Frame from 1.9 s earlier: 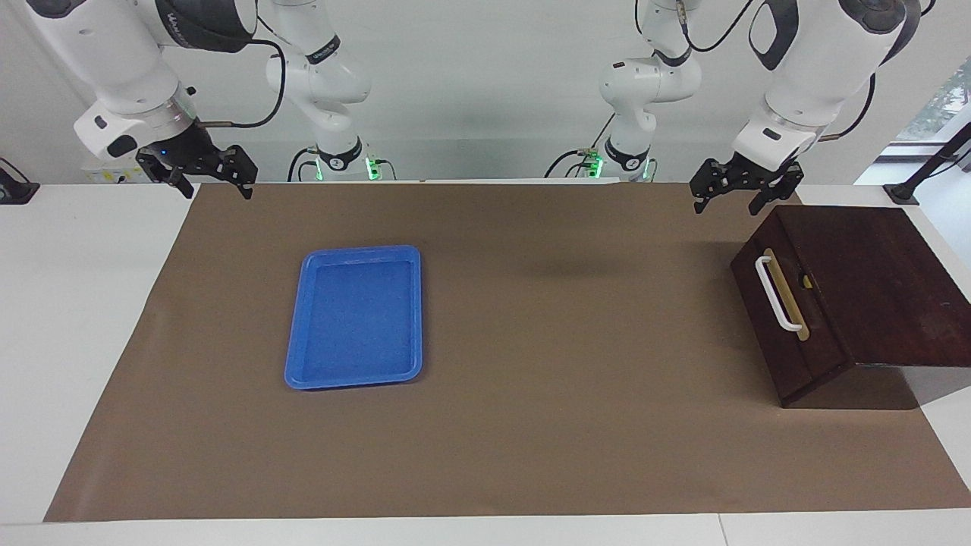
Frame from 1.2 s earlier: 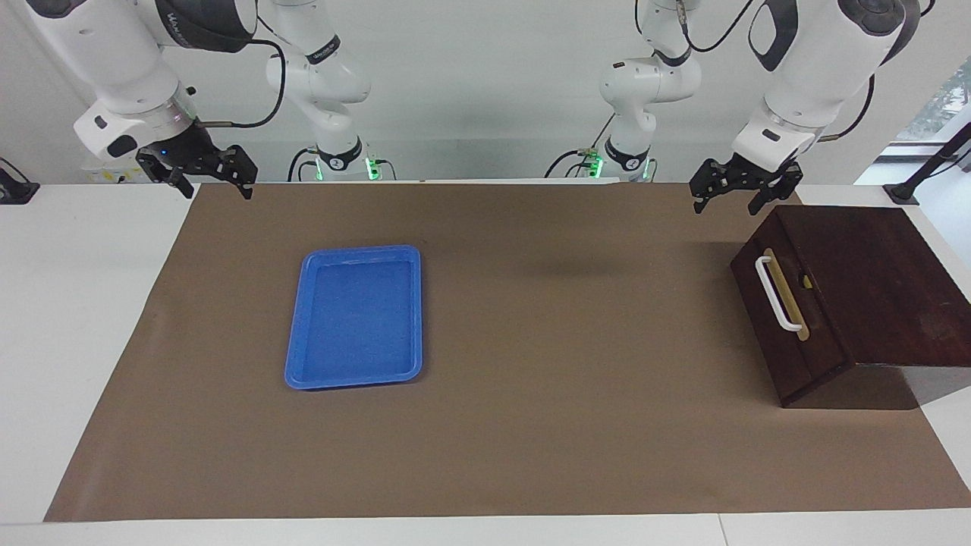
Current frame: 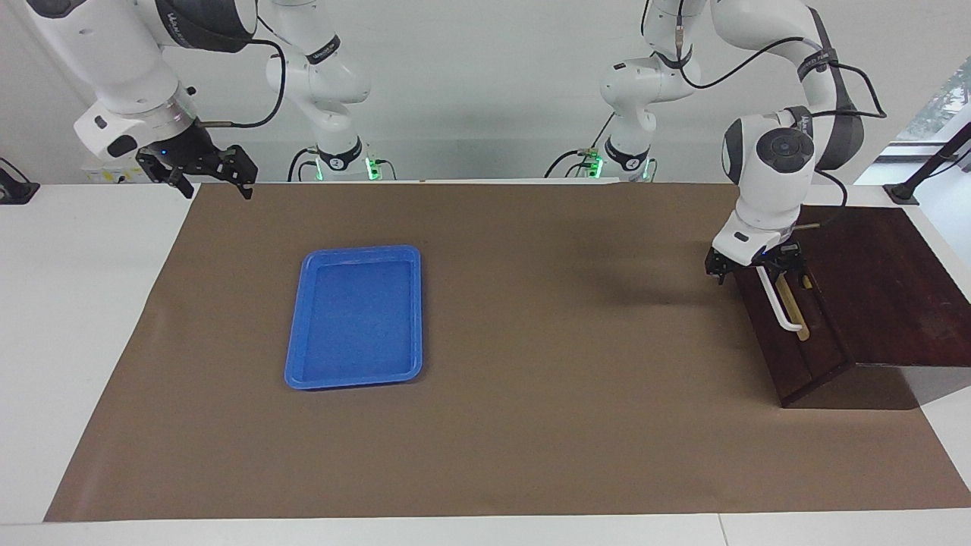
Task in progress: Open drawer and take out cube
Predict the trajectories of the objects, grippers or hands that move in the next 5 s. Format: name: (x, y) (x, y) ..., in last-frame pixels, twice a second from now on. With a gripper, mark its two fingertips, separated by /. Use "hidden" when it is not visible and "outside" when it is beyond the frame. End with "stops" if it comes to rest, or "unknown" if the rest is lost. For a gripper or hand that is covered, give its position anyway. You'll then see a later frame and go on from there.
wooden drawer with white handle: (834, 300) (834, 300) (832, 300) (820, 300) (790, 299) (775, 299) stops
yellow cube: hidden hidden hidden (801, 290) (770, 290) (754, 290) stops
robot's left gripper: (725, 280)/(774, 277) (731, 293)/(779, 290) (727, 295)/(775, 293) (709, 296)/(757, 296) (679, 292)/(726, 295) (661, 288)/(707, 293) (665, 280)/(713, 285) (690, 253)/(743, 252) (765, 263)/(799, 240) (776, 269)/(783, 233) (783, 277)/(771, 238)

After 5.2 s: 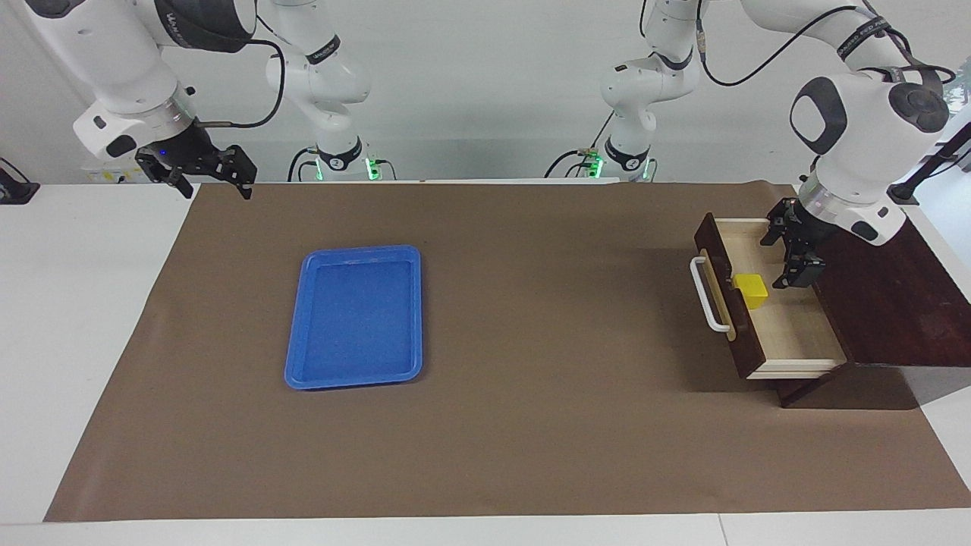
yellow cube: (750, 290) (750, 290) (749, 290) (748, 288) (755, 275) (726, 250) (625, 244) (560, 247) (552, 252) stops
robot's left gripper: (783, 284)/(770, 244) (779, 300)/(762, 261) (772, 302)/(754, 264) (768, 300)/(752, 265) (774, 292)/(763, 270) (761, 251)/(752, 226) (631, 253)/(624, 229) (573, 258)/(566, 235) stops
robot's right gripper: (192, 194)/(246, 195) (192, 194)/(246, 195) (192, 194)/(246, 195) (192, 194)/(246, 195) (192, 194)/(246, 195) (192, 194)/(246, 195) (226, 197)/(273, 201) (334, 209)/(359, 234) (438, 231)/(450, 266) (498, 245)/(507, 284) (530, 249)/(541, 287)

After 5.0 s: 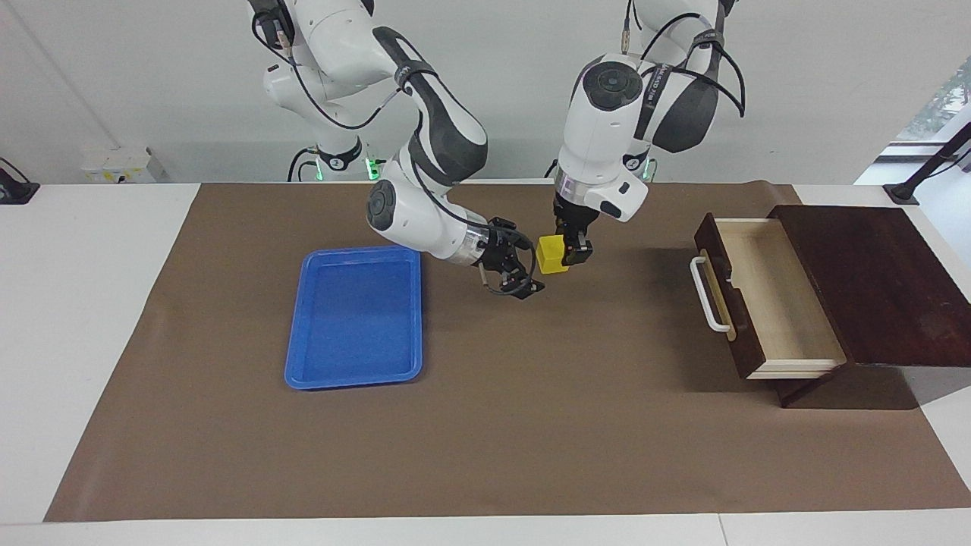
yellow cube: (554, 253) (554, 255) (553, 254) (551, 251) (551, 250) (551, 251) (551, 252) (549, 250) (549, 250) (550, 245) (535, 249)
robot's left gripper: (569, 264)/(562, 241) (569, 265)/(562, 242) (568, 264)/(561, 242) (568, 262)/(561, 239) (566, 259)/(559, 236) (567, 261)/(560, 239) (567, 262)/(560, 239) (565, 260)/(559, 237) (566, 259)/(559, 237) (573, 264)/(563, 230) (631, 283)/(621, 242)
robot's right gripper: (530, 249)/(541, 287) (533, 243)/(546, 281) (535, 235)/(548, 272) (535, 232)/(548, 269) (534, 229)/(546, 266) (536, 229)/(546, 266) (539, 231)/(548, 267) (543, 243)/(548, 265) (543, 243)/(548, 265) (545, 238)/(551, 260) (535, 240)/(540, 262)

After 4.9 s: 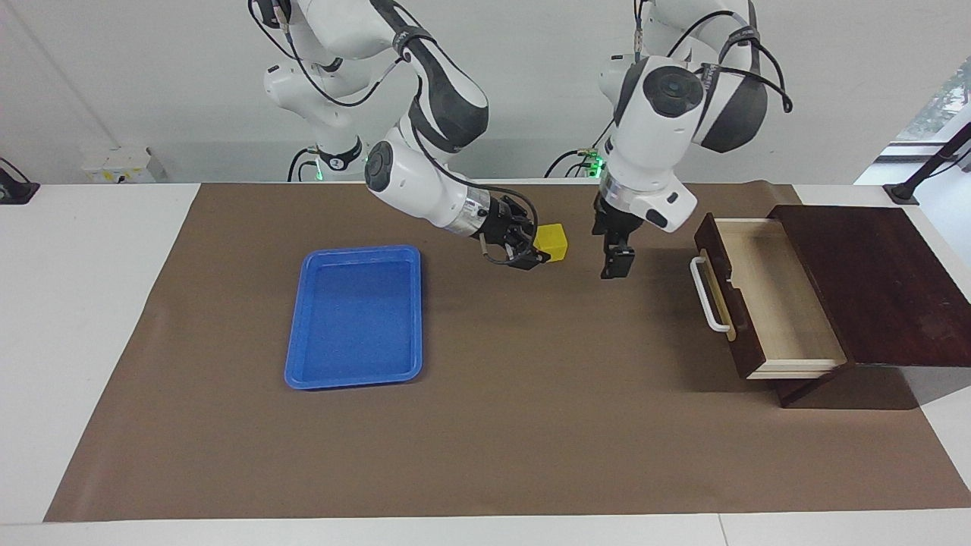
wooden drawer with white handle: (771, 299) (771, 299) (776, 297) (834, 299) stops
yellow cube: (551, 243) (476, 272) (389, 306) (356, 305) (351, 297) stops
robot's left gripper: (609, 276)/(599, 236) (691, 298)/(682, 259) (732, 298)/(724, 261) (802, 293)/(791, 258) (798, 292)/(791, 257) (728, 268)/(743, 237) (715, 234)/(760, 221) (734, 226)/(785, 223) (727, 221)/(777, 218) (724, 219)/(775, 217) (719, 218)/(770, 217)
robot's right gripper: (541, 236)/(547, 259) (467, 266)/(469, 291) (386, 298)/(387, 323) (353, 299)/(357, 321) (342, 296)/(346, 318) (344, 282)/(349, 303) (347, 290)/(349, 311) (343, 286)/(345, 317) (326, 266)/(333, 301) (267, 248)/(301, 264) (218, 224)/(271, 224)

